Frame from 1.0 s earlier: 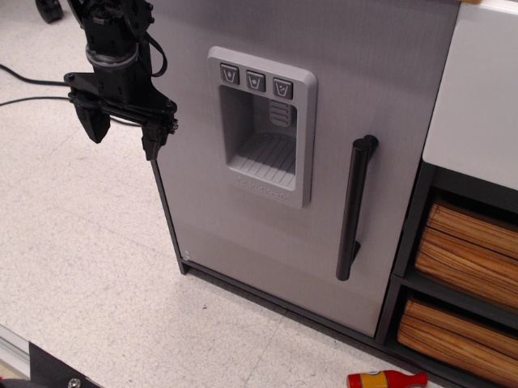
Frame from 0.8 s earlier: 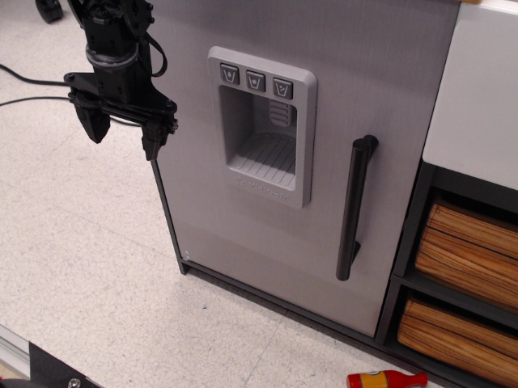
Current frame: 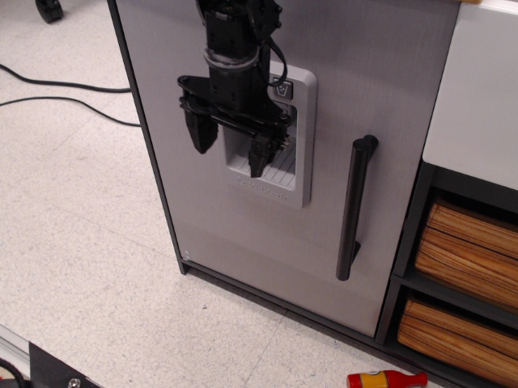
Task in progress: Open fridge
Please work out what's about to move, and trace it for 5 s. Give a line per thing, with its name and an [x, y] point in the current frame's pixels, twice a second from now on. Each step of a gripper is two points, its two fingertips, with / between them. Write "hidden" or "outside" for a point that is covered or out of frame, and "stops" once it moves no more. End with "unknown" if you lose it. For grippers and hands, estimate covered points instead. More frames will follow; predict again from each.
grey toy fridge door with black handle: [280, 145] [280, 145] [280, 145] [280, 145] [279, 147] [262, 163] [244, 174] [240, 176] stops
black robot gripper: [202, 153]/[256, 177] [244, 150]/[300, 173] [291, 155]/[350, 179] [321, 162]/[364, 180] [338, 171]/[363, 183] [288, 208]/[311, 221] [215, 221]/[270, 244] [202, 280]/[258, 316] [262, 315]/[320, 356] [327, 321]/[391, 367] [382, 302]/[453, 340]

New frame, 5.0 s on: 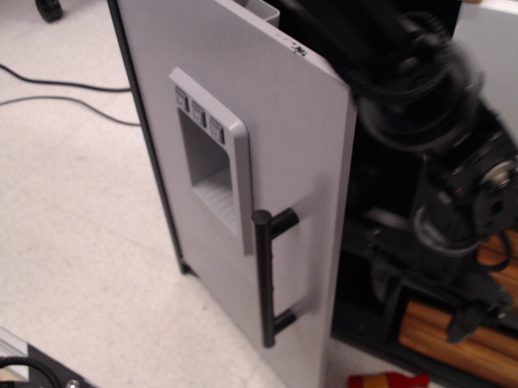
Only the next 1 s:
grey toy fridge door with black handle: [240, 176] [236, 177] [220, 183]
black robot gripper: [382, 302]/[453, 340] [356, 245]/[425, 279] [288, 229]/[350, 259]

